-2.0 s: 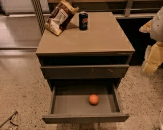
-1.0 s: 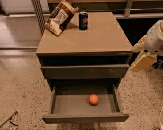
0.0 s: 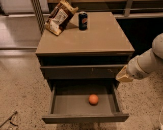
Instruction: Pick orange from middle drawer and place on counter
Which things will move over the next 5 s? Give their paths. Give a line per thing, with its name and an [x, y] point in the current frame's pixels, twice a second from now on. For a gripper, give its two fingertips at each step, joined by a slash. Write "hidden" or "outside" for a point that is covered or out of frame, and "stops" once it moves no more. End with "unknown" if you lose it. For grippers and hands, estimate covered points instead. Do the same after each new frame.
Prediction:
robot gripper: [117, 80]/[116, 77] [116, 83]/[116, 80] [113, 91]/[113, 89] [108, 96]/[108, 94] [106, 99]/[106, 97] [106, 101]/[106, 99] [105, 102]/[105, 100] [103, 102]/[103, 100] [102, 103]/[102, 100] [100, 103]/[100, 98] [98, 105]/[98, 94]

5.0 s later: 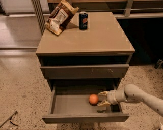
orange: [94, 99] [94, 99] [94, 99] [94, 99] [93, 99] [93, 99] [93, 98] [91, 96] [89, 94] [86, 81] [85, 74]
robot gripper: [98, 105]/[98, 94] [96, 107]/[97, 91] [94, 107]/[95, 91] [92, 106]/[93, 91] [91, 103]/[92, 93] [91, 103]/[92, 93] [91, 103]/[91, 92] [89, 102]/[90, 90] [87, 100]/[87, 87] [82, 88]/[84, 72] [80, 82]/[82, 65]

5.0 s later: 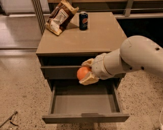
orange: [85, 74] [84, 63] [83, 51] [83, 44] [85, 41] [87, 36] [89, 30] [90, 30] [90, 33] [90, 36] [90, 38]
robot gripper: [80, 82]/[82, 65] [79, 70]/[82, 53] [78, 58]/[82, 41] [78, 50]/[83, 34] [80, 47]/[84, 31] [82, 42]/[86, 27] [85, 35]/[88, 22] [85, 35]/[90, 22] [85, 37]/[90, 26] [86, 40]/[90, 30] [86, 41]/[90, 31]

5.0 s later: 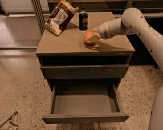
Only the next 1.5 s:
robot gripper: [86, 41]/[90, 31] [86, 41]/[90, 31] [86, 41]/[90, 31] [86, 45]/[95, 27]

